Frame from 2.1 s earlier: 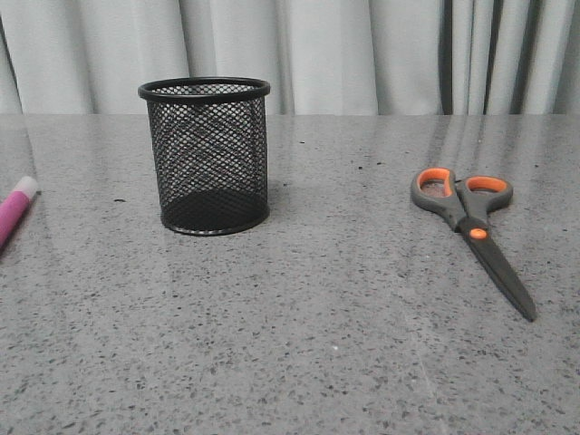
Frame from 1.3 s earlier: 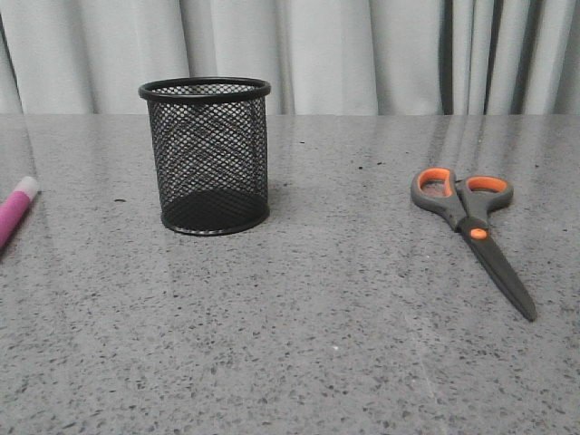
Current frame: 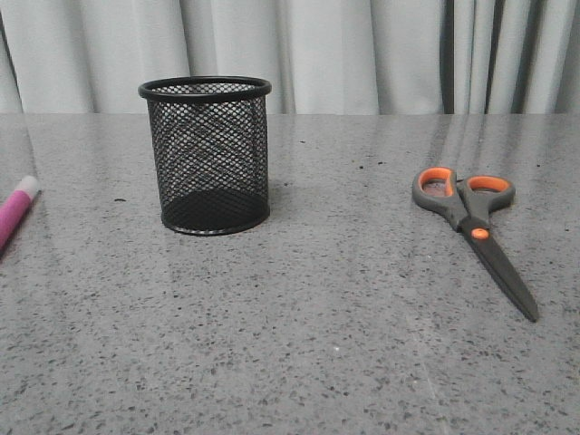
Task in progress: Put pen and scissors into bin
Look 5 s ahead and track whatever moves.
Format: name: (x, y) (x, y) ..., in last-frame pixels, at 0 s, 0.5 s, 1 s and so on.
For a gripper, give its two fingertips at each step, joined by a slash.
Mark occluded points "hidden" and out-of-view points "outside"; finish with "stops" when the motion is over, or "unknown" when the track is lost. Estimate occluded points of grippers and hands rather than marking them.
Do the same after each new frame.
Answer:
pink pen: (10, 215) (10, 215) (10, 215) (10, 215) (10, 215) (10, 215) (10, 215) (10, 215) (16, 210) (20, 125) (97, 8)
robot's left gripper: outside outside outside outside outside outside outside/(25, 217) outside/(30, 244) (15, 248)/(40, 248) (2, 153)/(15, 153) outside

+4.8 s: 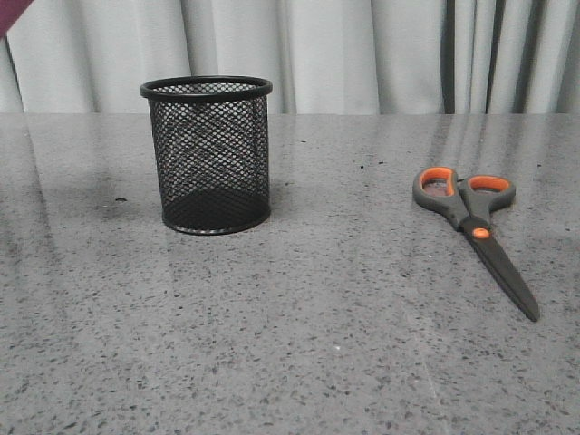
pink pen: (15, 5) (219, 11) (219, 59) (219, 107) (218, 136) stops
grey and orange scissors: (475, 225) (475, 225) (475, 225) (475, 225) (475, 225) (475, 225) (476, 225) (477, 225) (486, 220) (462, 58) (294, 4)
robot's left gripper: outside outside (256, 42)/(268, 39) outside outside outside stops
robot's right gripper: outside outside outside outside outside (464, 186)/(528, 177) (441, 207)/(503, 201) (437, 214)/(497, 207) (460, 211)/(487, 207) (449, 34)/(477, 34) outside

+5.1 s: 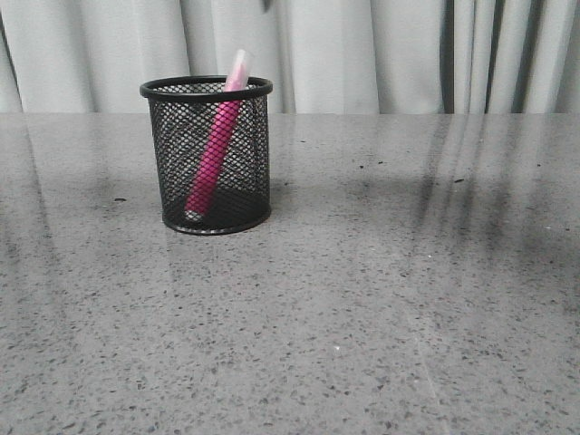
pink pen: (218, 136) (218, 137) (218, 137) (218, 138) (214, 135) (209, 132) stops
grey and orange scissors: (254, 0) (244, 26) (234, 52) (224, 78) (208, 87) (192, 96) (186, 100) stops
robot's right gripper: outside outside (203, 23)/(227, 27) (207, 44)/(230, 48) (193, 44)/(229, 48) (208, 2)/(234, 6) outside outside outside stops

